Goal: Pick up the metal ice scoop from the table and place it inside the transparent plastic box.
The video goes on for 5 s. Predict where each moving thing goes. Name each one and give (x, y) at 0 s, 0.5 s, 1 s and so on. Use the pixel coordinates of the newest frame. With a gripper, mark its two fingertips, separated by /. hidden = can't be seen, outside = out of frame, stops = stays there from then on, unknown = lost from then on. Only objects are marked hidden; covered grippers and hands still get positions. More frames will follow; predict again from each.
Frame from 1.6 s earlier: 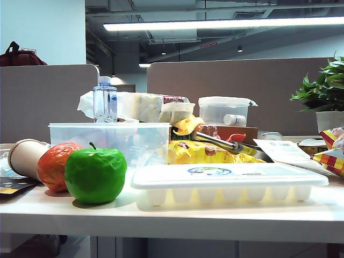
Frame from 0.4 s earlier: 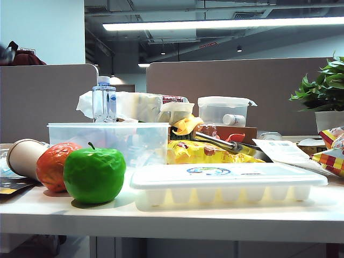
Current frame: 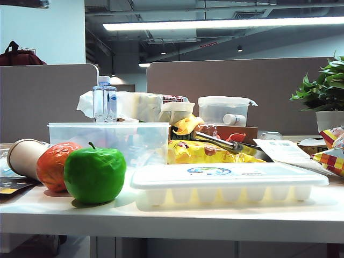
metal ice scoop: (249, 153) (249, 153) (249, 153) (249, 153) (249, 154) (248, 141) (243, 105) (174, 86) (140, 101) (105, 117) (100, 141)
flat white printed packet: (290, 155) (290, 155) (290, 155) (290, 155) (290, 155) (291, 157) (292, 162) stops
left gripper: (46, 7)/(48, 4) (58, 24)/(61, 20) (64, 33)/(67, 30) (64, 34)/(67, 30) (64, 34)/(67, 30) (65, 34)/(67, 30) (65, 33)/(67, 30) (57, 13)/(60, 10) outside outside outside
right gripper: outside outside (225, 80)/(229, 82) (209, 120)/(213, 120) (199, 140)/(207, 137) (199, 129)/(204, 125) (190, 81)/(195, 77) (150, 33)/(156, 34) (128, 38)/(136, 45) (106, 44)/(115, 57) (98, 47)/(102, 55)

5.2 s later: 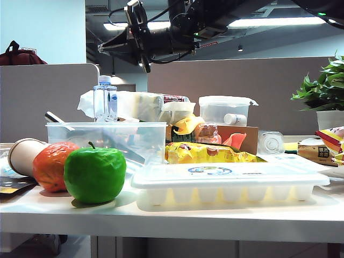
metal ice scoop: (106, 150) (116, 155) stops
right gripper: (99, 48)/(100, 51) (105, 31)/(107, 34) (134, 31)/(137, 32) outside outside outside outside outside outside outside outside

